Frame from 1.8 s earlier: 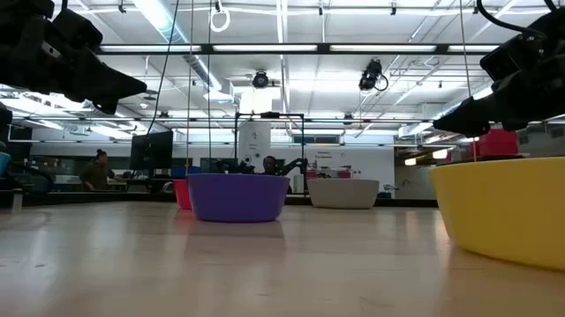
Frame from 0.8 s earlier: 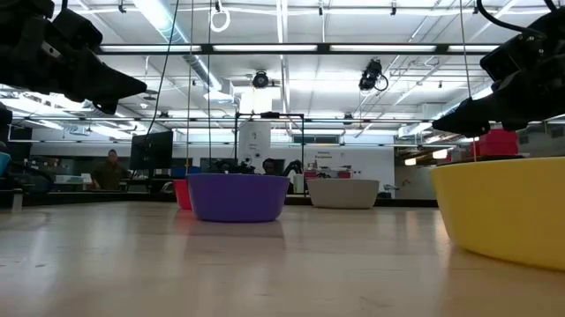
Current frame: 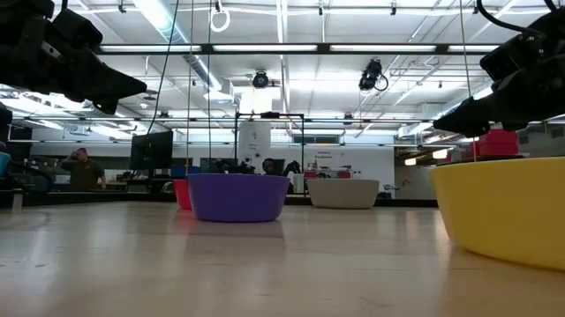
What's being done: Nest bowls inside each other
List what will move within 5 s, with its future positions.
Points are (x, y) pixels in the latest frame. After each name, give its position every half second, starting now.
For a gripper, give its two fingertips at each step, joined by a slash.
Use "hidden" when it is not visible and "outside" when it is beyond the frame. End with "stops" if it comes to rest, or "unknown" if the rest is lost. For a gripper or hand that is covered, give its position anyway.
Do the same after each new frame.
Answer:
robot's left gripper: (145, 90)/(144, 89) (147, 92)/(146, 91) (148, 93)/(147, 92) (149, 87)/(148, 86) (151, 71)/(150, 69) (155, 79)/(155, 77) (155, 81)/(155, 80) (154, 89)/(154, 89) stops
robot's right gripper: (454, 117)/(434, 127) (448, 104)/(431, 114) (430, 87)/(423, 96) (422, 84)/(422, 91) (422, 110)/(421, 116) (419, 126)/(420, 132) (405, 131)/(400, 144) (471, 120)/(457, 144) (515, 156)/(497, 181) (514, 158)/(496, 183) (511, 159)/(491, 182)

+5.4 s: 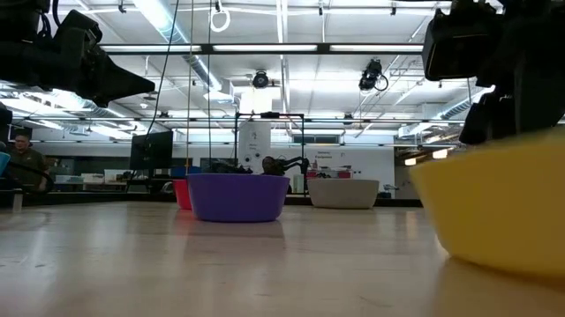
yellow bowl: (534, 203) (554, 211) (470, 199) (334, 169) (322, 144) (340, 154) hidden hidden hidden hidden hidden
robot's right gripper: (526, 141)/(502, 172) (541, 197)/(516, 217) (489, 196)/(489, 196) (335, 157)/(335, 157) (334, 119)/(334, 119) (350, 140)/(350, 140) (351, 170)/(351, 170) (345, 180)/(348, 179) (331, 168)/(338, 167) (294, 132)/(296, 141) (275, 166)/(280, 178)

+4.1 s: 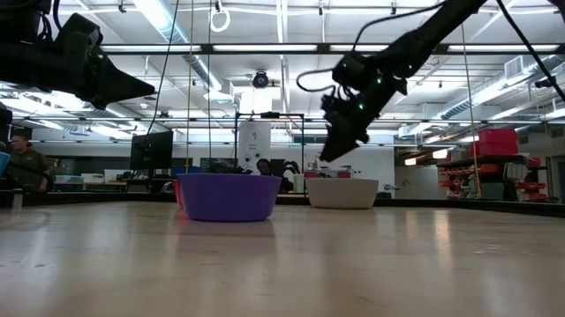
purple bowl: (230, 197) (230, 197) (230, 197) (230, 197) (243, 188) (275, 129) (303, 151) (331, 174) hidden hidden hidden
robot's right gripper: (320, 160)/(326, 161) (292, 129)/(293, 140) (271, 168)/(276, 181) (259, 186)/(266, 196) (255, 186)/(255, 186) (288, 113)/(288, 113) (335, 133)/(335, 133) (350, 164)/(350, 164) (353, 180)/(353, 180) (348, 179)/(355, 179) (341, 176)/(349, 176)

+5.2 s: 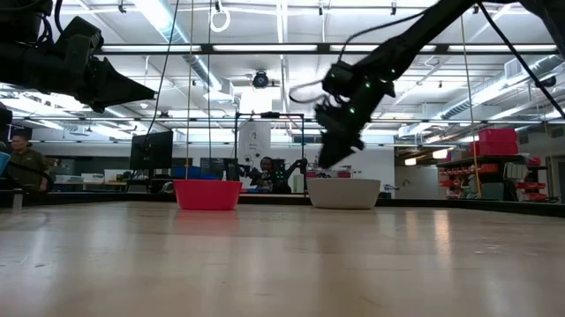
red bowl: (207, 195) (207, 195) (207, 195) (217, 188) (230, 179) (233, 188) (232, 192) (233, 193) (233, 194) (235, 186) (276, 162)
robot's right gripper: (317, 167)/(324, 169) (256, 136)/(262, 147) (235, 152)/(244, 163) (236, 162)/(246, 174) (230, 185)/(241, 198) (229, 183)/(240, 197) (228, 153)/(239, 165) (256, 173)/(268, 181) (259, 185)/(268, 190) (253, 185)/(253, 185) (292, 136)/(292, 136)

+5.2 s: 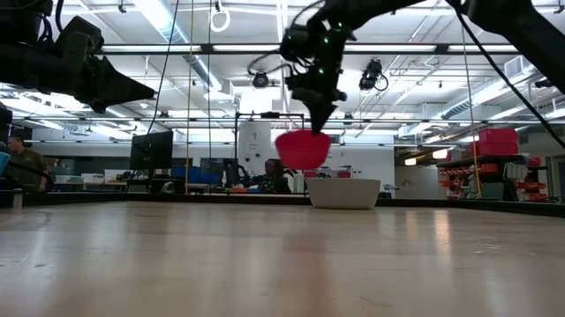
red bowl: (303, 150) (343, 174) (344, 184) (346, 188) stops
robot's left gripper: (153, 96)/(153, 95) (153, 96)/(153, 95) (153, 96)/(153, 95) (153, 97)/(153, 96) (152, 100)/(152, 99) (144, 155)/(142, 153) (126, 115)/(112, 102) (33, 90)/outside outside outside outside
robot's right gripper: (316, 135)/(316, 135) (355, 161)/(355, 161) (356, 173)/(356, 173) (350, 179)/(353, 179) (340, 141)/(348, 140) (275, 61)/(279, 75) (301, 92)/(302, 104) (319, 57)/(313, 85) (335, 42)/(325, 78) (359, 23)/(342, 63) (361, 27)/(344, 66)

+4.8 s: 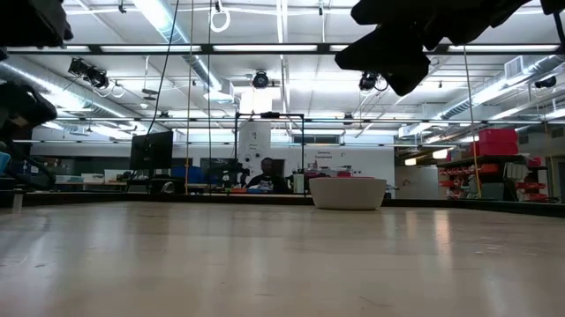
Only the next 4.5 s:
blue bowl: (0, 167) (1, 167) (2, 183) (6, 184) (18, 181) (28, 180) (87, 166) (233, 144) (332, 133) (332, 140)
robot's left gripper: outside outside outside (23, 176)/(21, 176) (53, 170)/(52, 170) (70, 171)/(70, 170) (114, 163)/(114, 162) (270, 116)/(271, 116) (332, 139)/(333, 139) (324, 132)/(325, 132)
robot's right gripper: (360, 25)/(343, 64) (369, 42)/(352, 79) outside outside (454, 69)/(454, 69) (466, 44)/(466, 44) (462, 65)/(462, 65) (447, 84)/(447, 84) stops

